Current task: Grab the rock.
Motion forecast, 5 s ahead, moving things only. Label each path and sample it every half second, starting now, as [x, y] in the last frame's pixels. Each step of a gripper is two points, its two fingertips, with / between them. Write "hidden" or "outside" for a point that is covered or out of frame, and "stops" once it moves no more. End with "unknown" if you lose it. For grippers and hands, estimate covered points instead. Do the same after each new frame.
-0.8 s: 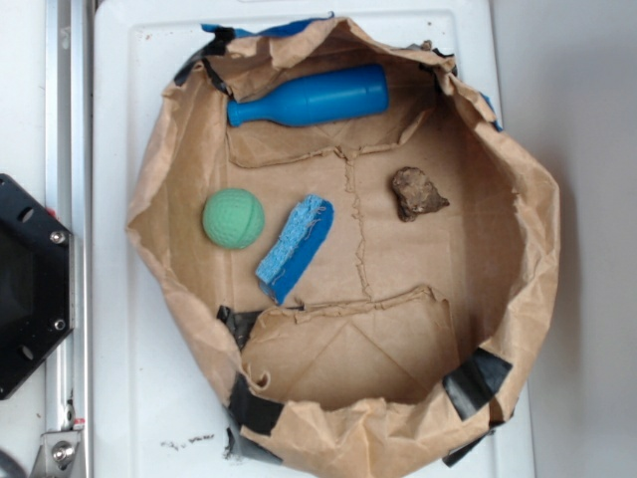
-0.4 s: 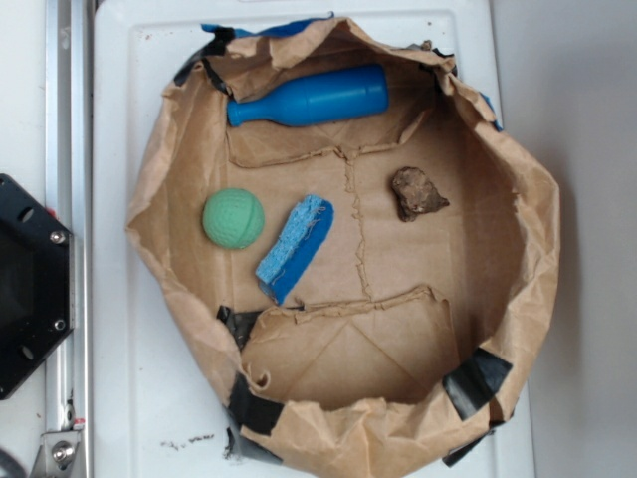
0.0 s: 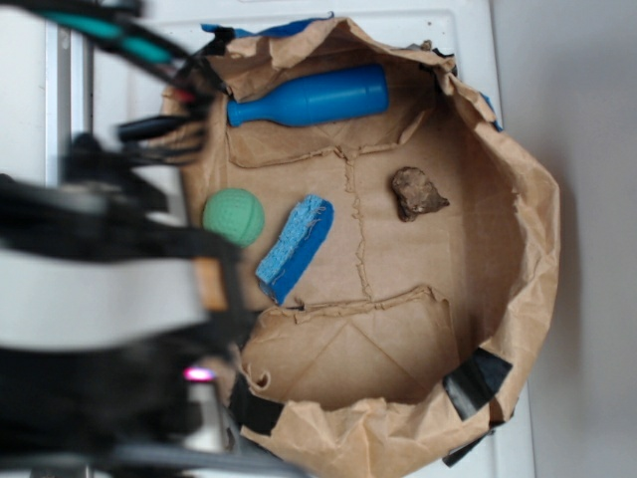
green ball: [233, 218] hidden [233, 218] [233, 218] [233, 218] [233, 218] [233, 218] [233, 218] [242, 219] [252, 220] [258, 220]
robot's right gripper: [186, 234]/[204, 386] [354, 225]/[363, 359] [313, 177]/[311, 288] [343, 196]/[344, 292] [345, 197]/[350, 287] [340, 189]/[345, 278] [339, 189]/[344, 279] [404, 168]/[416, 258] [434, 156]/[450, 245] [467, 138]/[471, 227] [457, 150]/[450, 237]

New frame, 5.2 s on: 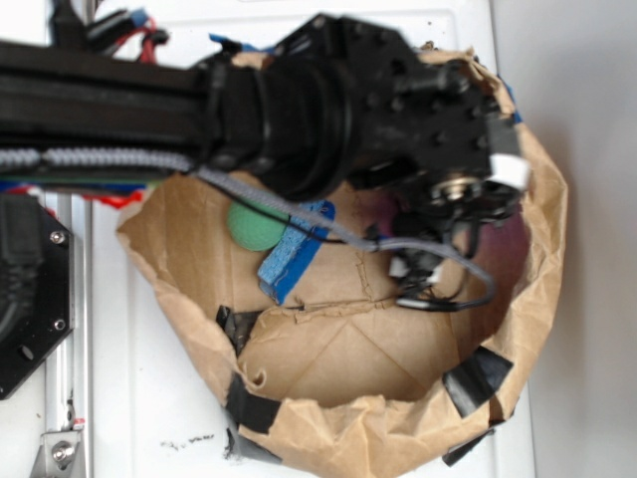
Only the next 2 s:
robot's right gripper: [435, 163]/[425, 247] [413, 168]/[400, 250] [419, 169]/[413, 241] [420, 179]/[415, 238] [397, 188]/[395, 249]

